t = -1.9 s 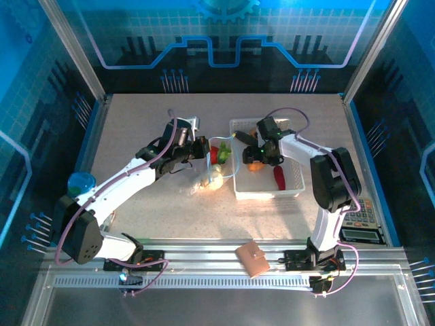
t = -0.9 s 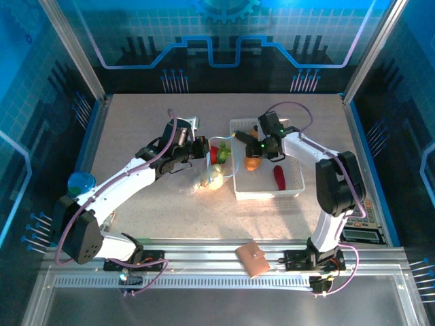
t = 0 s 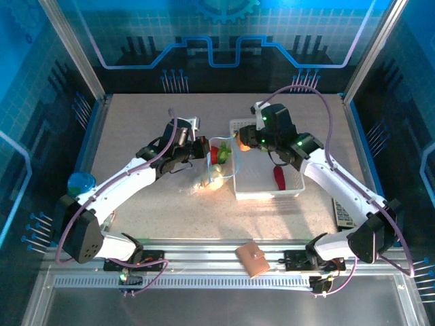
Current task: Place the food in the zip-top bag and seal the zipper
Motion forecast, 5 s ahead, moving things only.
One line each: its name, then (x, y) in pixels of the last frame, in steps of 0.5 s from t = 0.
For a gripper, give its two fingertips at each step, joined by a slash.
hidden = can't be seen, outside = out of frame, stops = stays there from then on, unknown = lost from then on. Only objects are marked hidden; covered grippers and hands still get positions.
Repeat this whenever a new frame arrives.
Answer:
clear zip-top bag with blue zipper: (211, 164) (212, 164) (212, 164) (212, 164) (212, 164) (212, 164) (215, 151) (201, 149) (204, 155) (207, 159) (208, 161)
orange toy carrot: (243, 140) (222, 156) (224, 161) (224, 162) (224, 161) (224, 161) (218, 146) (193, 152) (199, 155) (209, 157) (212, 160)
red toy pepper: (213, 155) (213, 154) (213, 154) (213, 153) (213, 153) (213, 153) (212, 147) (189, 158) (186, 162) stops
white toy radish with green leaves: (217, 165) (217, 165) (217, 165) (217, 165) (217, 165) (217, 165) (218, 156) (195, 174) (194, 180) stops
pale yellow toy food: (213, 181) (213, 181) (212, 181) (212, 180) (212, 180) (212, 180) (219, 170) (200, 172) (206, 176) (213, 179) (213, 181)
robot's left gripper: (208, 145)/(208, 145) (210, 144)/(210, 144) (210, 144)/(210, 144) (210, 144)/(210, 144) (210, 144)/(210, 144) (210, 144)/(210, 144) (205, 140)/(205, 140) (194, 125)/(194, 125) (203, 129)/(203, 129) (210, 132)/(210, 132) (210, 139)/(210, 139)
robot's right gripper: (243, 132)/(254, 130) (221, 147)/(231, 143) (216, 158)/(229, 153) (218, 153)/(232, 148) (240, 155)/(250, 152) (237, 165)/(243, 163) (229, 145)/(230, 145) (213, 132)/(213, 132) (225, 137)/(225, 137) (232, 144)/(241, 142) (262, 149)/(278, 146)

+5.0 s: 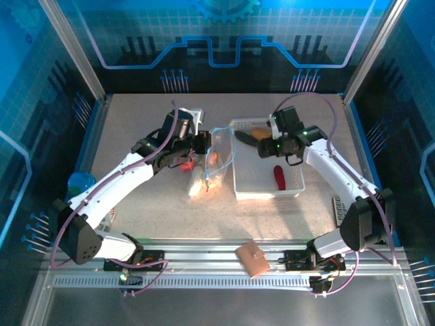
dark red toy sweet potato: (279, 178) (279, 178) (279, 178) (278, 172) (264, 154) (238, 141) (225, 150) (223, 156) (222, 161) (222, 165) (222, 166)
robot's right gripper: (263, 150)/(279, 147) (274, 169)/(292, 166) (272, 176)/(286, 174) (273, 178)/(281, 177) (268, 148)/(276, 148) (232, 139)/(239, 138) (221, 148)/(228, 148) (218, 152)/(227, 151) (223, 147)/(236, 144) (263, 129)/(277, 128) (256, 149)/(269, 147)

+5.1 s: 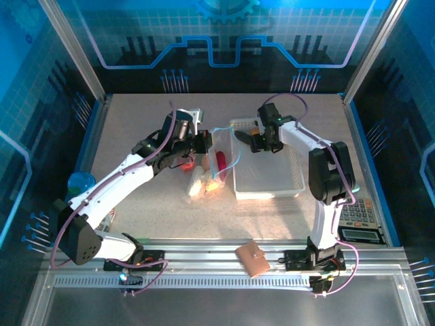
dark purple toy eggplant: (251, 141) (250, 141) (249, 141) (246, 143) (245, 144) (247, 141) (250, 139) (241, 156) (233, 166) (228, 156) (224, 160)
robot's left gripper: (210, 138)/(210, 138) (209, 137)/(209, 137) (208, 137)/(208, 137) (208, 136)/(208, 136) (206, 137)/(206, 137) (206, 138)/(206, 138) (205, 141)/(205, 141) (213, 145)/(213, 145) (219, 144)/(219, 144) stops
robot's right gripper: (255, 149)/(268, 146) (256, 150)/(269, 147) (254, 152)/(268, 149) (248, 157)/(259, 155) (243, 153)/(254, 150) (248, 154)/(252, 153) (255, 138)/(259, 137) (243, 165)/(245, 165) (239, 180)/(242, 180) (227, 163)/(232, 163) (222, 161)/(233, 160)

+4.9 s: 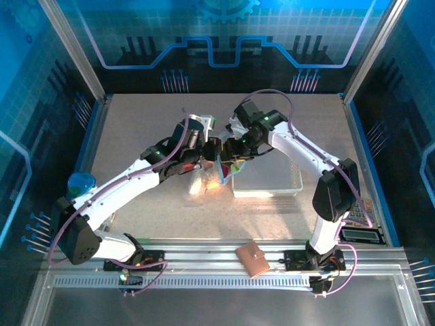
dark purple toy eggplant: (225, 160) (220, 161) (217, 162) (217, 162) (216, 162) (215, 162) (215, 162) (215, 162) stops
brown toy potato: hidden hidden hidden (260, 134) (260, 134) (258, 134) (252, 134) (251, 134) (248, 134) (245, 135) (241, 137)
robot's left gripper: (220, 144)/(221, 144) (218, 144)/(218, 144) (211, 140)/(212, 140) (208, 140)/(210, 140) (207, 139)/(208, 139) (206, 138)/(208, 138) stops
robot's right gripper: (222, 161)/(233, 160) (236, 148)/(248, 147) (252, 136)/(271, 132) (251, 137)/(268, 133) (250, 135)/(267, 131) (249, 139)/(266, 134) (247, 145)/(264, 142) (245, 139)/(263, 135) (242, 141)/(260, 137) (233, 145)/(250, 141) (234, 139)/(253, 139)

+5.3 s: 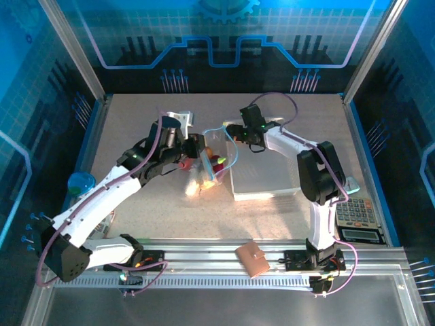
dark purple toy eggplant: (209, 163) (190, 170) stops
round yellow-orange toy food: hidden hidden hidden (271, 134) (271, 135) (272, 135) (270, 138) (268, 140) (263, 147) (258, 150) (257, 146)
robot's right gripper: (230, 135)/(251, 137) (232, 132)/(253, 137) (236, 135)/(255, 139) (238, 139)/(250, 141) (244, 139)/(256, 140) (250, 128)/(270, 126) (255, 133)/(275, 132) (247, 139)/(266, 139) (244, 141)/(262, 140) (249, 148)/(268, 146) (248, 150)/(268, 149)

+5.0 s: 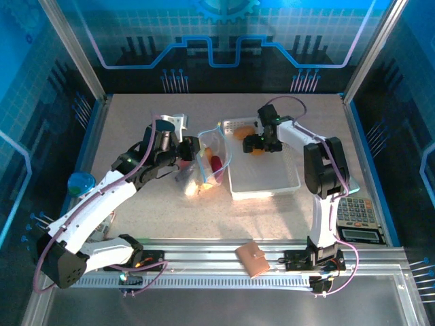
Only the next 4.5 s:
clear zip-top bag with blue zipper: (204, 163) (204, 163) (204, 163) (204, 163) (204, 163) (203, 164) (204, 164) (205, 164) (209, 167) (211, 169)
round yellow-orange toy food: (257, 146) (257, 144) (250, 137) (243, 130) (233, 129) (211, 150) (214, 160) (216, 172) (218, 178) (220, 181)
robot's right gripper: (248, 150)/(268, 149) (248, 148)/(266, 147) (250, 145)/(262, 145) (257, 131)/(269, 130) (226, 139)/(236, 133) (209, 158)/(218, 152) (204, 160)/(217, 152) (210, 151)/(225, 142) (252, 128)/(276, 128) (241, 135)/(263, 137)

